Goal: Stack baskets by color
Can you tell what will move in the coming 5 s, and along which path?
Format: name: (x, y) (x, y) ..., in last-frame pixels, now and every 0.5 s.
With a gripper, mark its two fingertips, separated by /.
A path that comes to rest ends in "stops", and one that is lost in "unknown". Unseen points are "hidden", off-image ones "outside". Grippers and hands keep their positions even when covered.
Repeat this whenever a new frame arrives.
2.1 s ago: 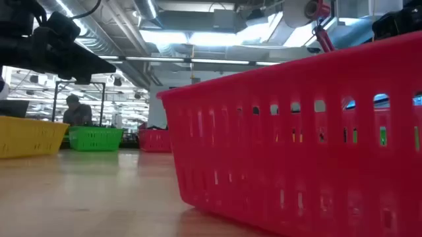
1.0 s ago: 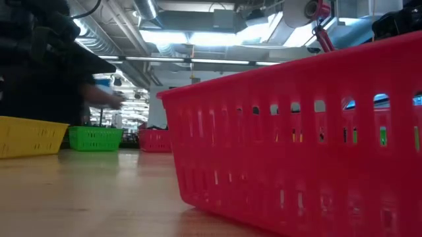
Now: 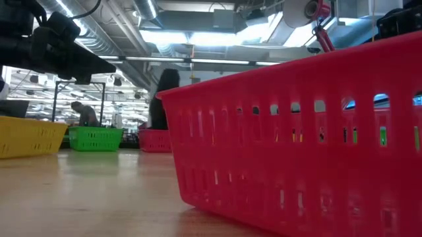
robot's left gripper: (115, 69)/(115, 69) (117, 64)/(117, 64) (113, 45)/(113, 45) (90, 52)/(90, 52) (83, 43)/(83, 43) (51, 49)/(59, 44) (3, 26)/(12, 19) outside outside outside outside
robot's right gripper: (332, 60)/(332, 60) (332, 59)/(332, 59) (336, 57)/(335, 57) (366, 33)/(364, 34) (380, 14)/(378, 14) (383, 14)/(381, 15) stops

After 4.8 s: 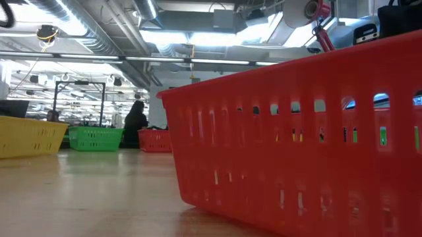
yellow plastic basket: (25, 137) (25, 137) (25, 137) (25, 137) (25, 137) (26, 137) (31, 137) stops
yellow plastic basket: hidden hidden (24, 33) (33, 72) (29, 89) (27, 99) (32, 121) (34, 132) stops
robot's left gripper: outside outside (63, 34)/(63, 34) (60, 83)/(60, 83) (44, 88)/(44, 88) (43, 102)/(43, 102) (63, 114)/(64, 115) (73, 115)/(81, 116) (151, 68)/(157, 66) (208, 36)/(208, 34) (206, 41)/(207, 40)
robot's right gripper: (383, 14)/(382, 15) (383, 17)/(382, 18) (386, 20)/(385, 21) (392, 18)/(390, 18) (392, 18)/(390, 18) (392, 18)/(390, 18) (392, 18)/(390, 18) (392, 18)/(390, 18) (376, 4)/(375, 5) (344, 28)/(343, 29) outside

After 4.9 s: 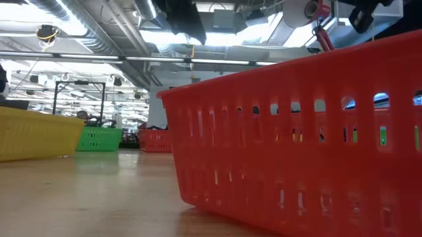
yellow plastic basket: (285, 139) (285, 139) (285, 139) (285, 139) (285, 139) (285, 139) (285, 139) (285, 139) (285, 139) (274, 123) (256, 97)
robot's left gripper: (207, 41)/(207, 40) (202, 45)/(202, 44) (196, 50)/(196, 49) (190, 42)/(189, 41) (187, 41)/(187, 39) (187, 41)/(187, 39) (186, 41)/(186, 40) (186, 41)/(186, 40) (186, 41)/(186, 40) (185, 43)/(185, 42) (189, 38)/(186, 39)
robot's right gripper: outside (309, 31)/(309, 31) (287, 51)/(288, 53) (276, 80)/(280, 84) (272, 121)/(276, 121) (270, 131)/(274, 130) (271, 132)/(276, 131) (269, 131)/(274, 131) (272, 145)/(275, 144) (282, 128)/(282, 128) (275, 93)/(275, 93)

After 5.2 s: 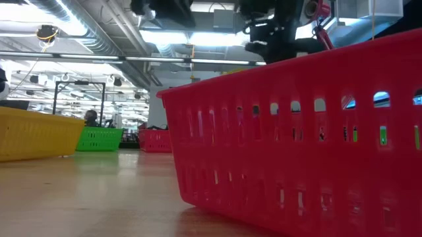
yellow plastic basket: (249, 86) (239, 82) (239, 81) (239, 81) (238, 81) (237, 82) (236, 80) (232, 82) (209, 73) (162, 53) (111, 31)
robot's left gripper: (197, 24)/(194, 25) (217, 45)/(214, 46) (218, 67)/(215, 69) (218, 74)/(215, 76) (219, 89)/(218, 90) (218, 89)/(218, 89) (216, 90)/(216, 90) (214, 91)/(214, 91) (196, 84)/(196, 84) (154, 48)/(154, 48) (90, 3)/(90, 3)
robot's right gripper: (271, 89)/(271, 89) (266, 86)/(266, 86) (267, 86)/(266, 86) (266, 85)/(266, 85) (265, 85)/(265, 85) (258, 83)/(255, 81) (258, 82)/(257, 82) (259, 82)/(253, 80) (272, 36)/(266, 37) outside outside

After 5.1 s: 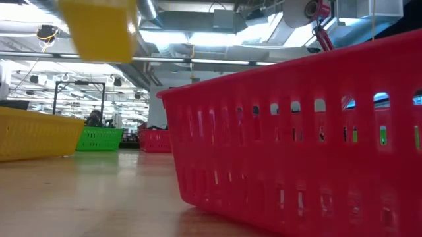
yellow plastic basket: (100, 26) (40, 56) (34, 99) (37, 108) (39, 117) (40, 127) stops
robot's left gripper: outside outside outside outside outside outside (86, 22)/(85, 20) (107, 10)/(107, 8) outside outside outside
robot's right gripper: outside outside outside outside outside outside outside outside (283, 40)/(270, 48) (262, 109)/(251, 114) (251, 136)/(240, 139)

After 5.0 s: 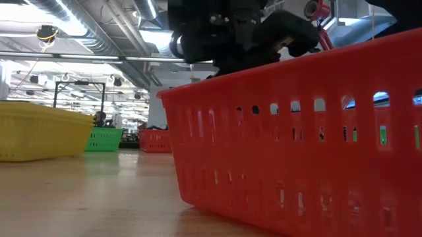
red plastic basket: hidden hidden hidden hidden (178, 99) (170, 116) (172, 119) (179, 128) (179, 132) (179, 136) (178, 138)
red plastic basket: (162, 141) (162, 141) (162, 141) (162, 141) (162, 141) (162, 141) (165, 141) (176, 142) stops
robot's left gripper: outside outside outside outside (120, 6)/(122, 5) (121, 12)/(123, 12) (121, 13)/(123, 12) (121, 13)/(123, 12) (121, 13)/(123, 12) (120, 15)/(121, 14) (111, 20)/(112, 18)
robot's right gripper: (251, 136)/(240, 139) (225, 158)/(224, 158) (188, 97)/(188, 97) (168, 84)/(168, 84) (161, 92)/(161, 92) (165, 116)/(165, 116) (165, 120)/(165, 120) (179, 132)/(179, 132) (174, 127)/(171, 126) (183, 117)/(180, 114) (213, 51)/(206, 57)

